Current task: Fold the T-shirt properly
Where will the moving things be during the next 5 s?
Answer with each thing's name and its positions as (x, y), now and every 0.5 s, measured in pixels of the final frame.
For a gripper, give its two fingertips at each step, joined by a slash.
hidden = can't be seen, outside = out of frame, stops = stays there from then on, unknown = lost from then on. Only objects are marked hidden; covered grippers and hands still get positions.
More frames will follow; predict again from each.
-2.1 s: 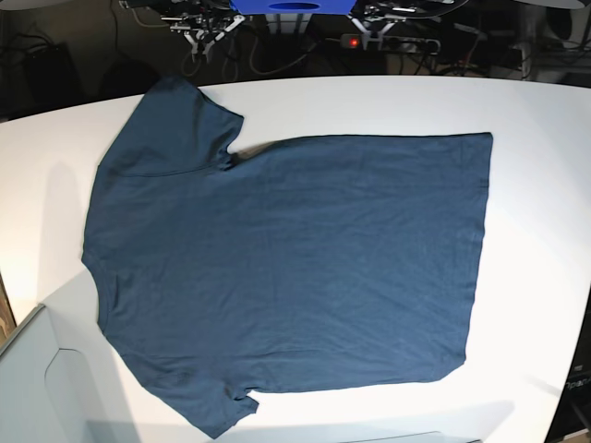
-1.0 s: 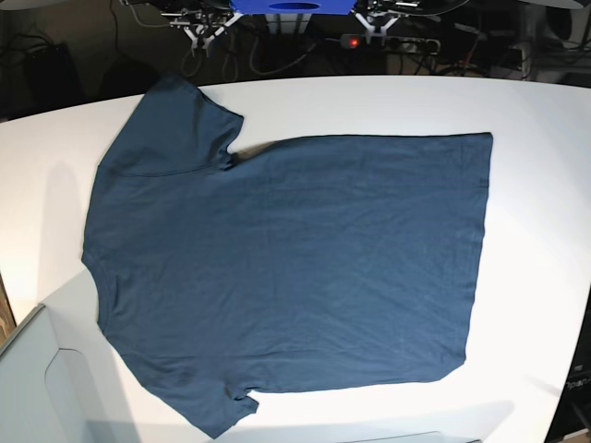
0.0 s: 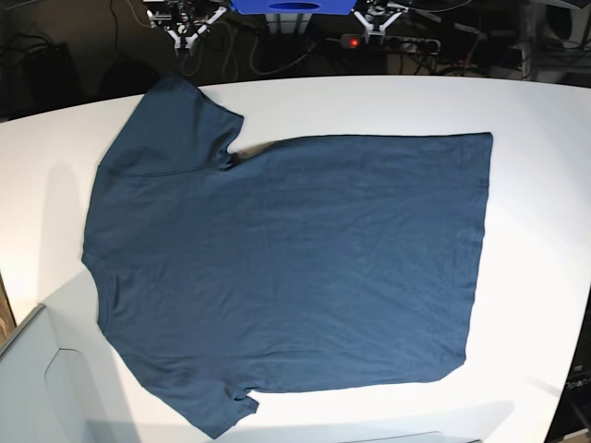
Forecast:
dark blue T-shirt: (275, 256) (275, 256) (275, 256) (275, 256) (275, 256) (275, 256) (275, 256) (283, 251) (290, 246) stops
robot's left gripper: (371, 6)/(371, 6) (371, 5)/(371, 5) outside (421, 46)/(421, 46) (461, 101)/(431, 95) (523, 129)/(501, 138) (515, 130)/(492, 142) (480, 139)/(479, 139) (493, 131)/(490, 132) (516, 123)/(494, 130) (537, 127)/(516, 139)
robot's right gripper: (191, 21)/(190, 21) (190, 19)/(190, 19) (166, 12)/(166, 12) (125, 63)/(125, 63) (150, 70)/(118, 81) (149, 77)/(116, 89) (148, 77)/(116, 89) (148, 78)/(116, 89) (149, 82)/(117, 93) (154, 86)/(121, 98) (163, 87)/(130, 99)

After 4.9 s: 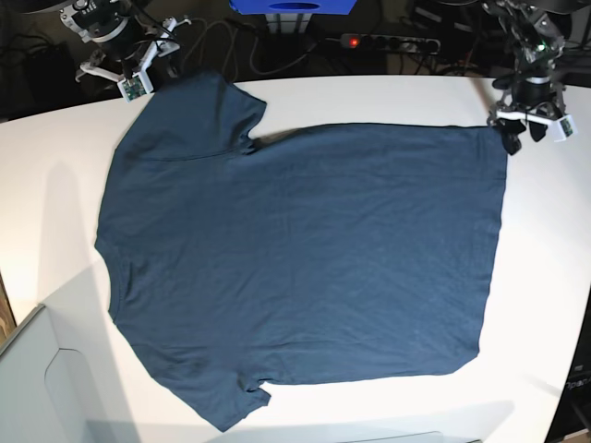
dark blue T-shirt: (290, 246) (290, 246) (290, 246) (290, 246) (290, 246) (290, 246) (289, 247) (289, 250) (290, 261) (297, 281) (295, 293)
robot's left gripper: (542, 130)/(520, 142) (519, 131)/(497, 139) (511, 136)/(507, 137) (511, 135)/(510, 136) (511, 132)/(510, 132) (511, 132)/(510, 132) (513, 136)/(512, 136) (521, 150)/(520, 150) (526, 176)/(525, 177) (528, 205)/(527, 205) (529, 231)/(528, 231)
robot's right gripper: (162, 86)/(130, 98) (162, 87)/(130, 99) (161, 92)/(129, 104) (162, 105)/(125, 117) (164, 105)/(130, 114) (159, 110)/(147, 115) (133, 124)/(132, 124) (129, 138)/(128, 139) (124, 195)/(123, 196) (122, 238)/(121, 239) (130, 292)/(128, 292)

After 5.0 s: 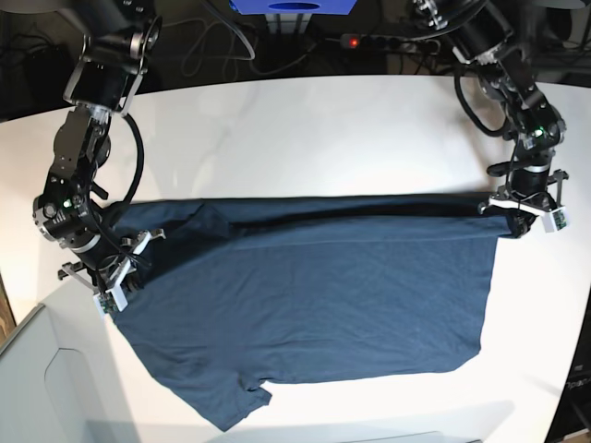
robot's left gripper: (529, 231)/(528, 231) (528, 259)/(527, 260) (513, 250)/(511, 251) (533, 228)/(508, 241) (520, 208)/(498, 222) (518, 210)/(496, 225) (505, 219)/(504, 219) (504, 218)/(503, 218) (505, 215)/(505, 215) (507, 211)/(506, 212) (532, 221)/(531, 221)
robot's right gripper: (130, 292)/(128, 292) (133, 310)/(132, 311) (128, 302)/(126, 302) (123, 280)/(122, 280) (123, 256)/(122, 257) (106, 243)/(105, 243) (92, 245)/(91, 245) (108, 227)/(80, 233) (120, 227)/(94, 233) (112, 229)/(106, 230) (89, 248)/(88, 248)

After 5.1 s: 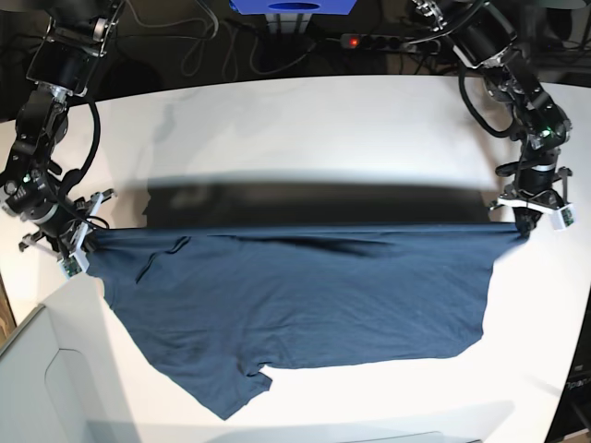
dark blue T-shirt: (293, 299) (295, 307) (292, 292) (289, 276) (286, 252) (283, 229) (281, 213) stops
robot's left gripper: (536, 226)/(535, 226) (536, 227)/(536, 227) (536, 222)/(535, 223) (521, 193)/(519, 193) (520, 152)/(519, 152) (510, 127)/(509, 127) (511, 122)/(505, 124) (550, 132)/(537, 139) (564, 252)/(544, 263) (494, 286)/(473, 293) (497, 277)/(477, 285)
robot's right gripper: (86, 253)/(85, 254) (88, 295)/(86, 295) (87, 278)/(85, 279) (87, 222)/(86, 223) (92, 175)/(91, 176) (86, 150)/(84, 151) (87, 143)/(77, 150) (69, 171)/(39, 185) (69, 191)/(39, 204) (71, 176)/(41, 190) (70, 184)/(40, 198)

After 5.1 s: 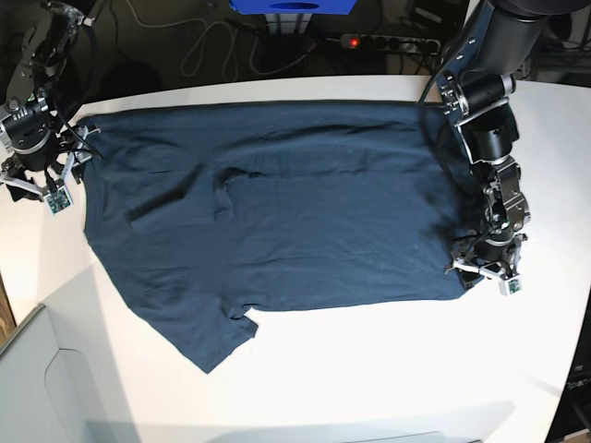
dark blue T-shirt: (281, 213) (281, 213) (281, 213) (281, 212) (281, 204) (280, 190) (277, 181) stops
robot's left gripper: (496, 276)/(476, 284) (485, 280)/(484, 280) (486, 273)/(484, 274) (486, 273)/(484, 274) (498, 283)/(497, 284) (497, 251)/(495, 251) (496, 213)/(486, 216) (506, 223)/(488, 230) (498, 228)/(486, 233) (497, 236)/(496, 236) (501, 236)/(500, 237)
robot's right gripper: (69, 190)/(38, 203) (102, 289)/(75, 297) (139, 328)/(113, 328) (137, 306)/(125, 307) (123, 312)/(122, 312) (105, 253)/(104, 253) (106, 223)/(100, 224) (131, 236)/(100, 248) (128, 247)/(96, 258) (124, 287)/(91, 297) (136, 285)/(108, 289)

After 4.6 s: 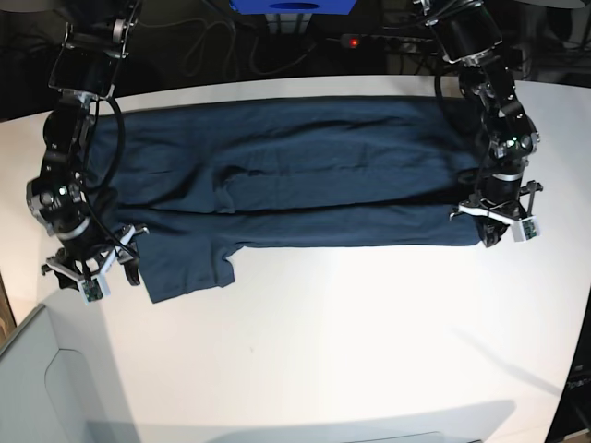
dark blue T-shirt: (279, 178) (279, 178) (280, 177) (281, 178) (284, 174) (287, 166) (284, 164) (281, 163) (278, 161) stops
robot's left gripper: (500, 242)/(499, 243) (502, 236)/(501, 237) (502, 237)/(501, 238) (503, 239)/(502, 239) (514, 247)/(513, 248) (519, 237)/(518, 237) (511, 215)/(510, 215) (511, 201)/(510, 201) (504, 179)/(503, 179) (504, 196)/(503, 196) (502, 184)/(501, 184)
robot's right gripper: (124, 291)/(92, 301) (138, 276)/(110, 281) (165, 265)/(142, 273) (149, 285)/(147, 286) (131, 245)/(129, 246) (129, 206)/(128, 207) (125, 189)/(123, 190) (125, 188)/(124, 188) (126, 180)/(124, 181) (121, 177)/(119, 177) (114, 169)/(113, 170)

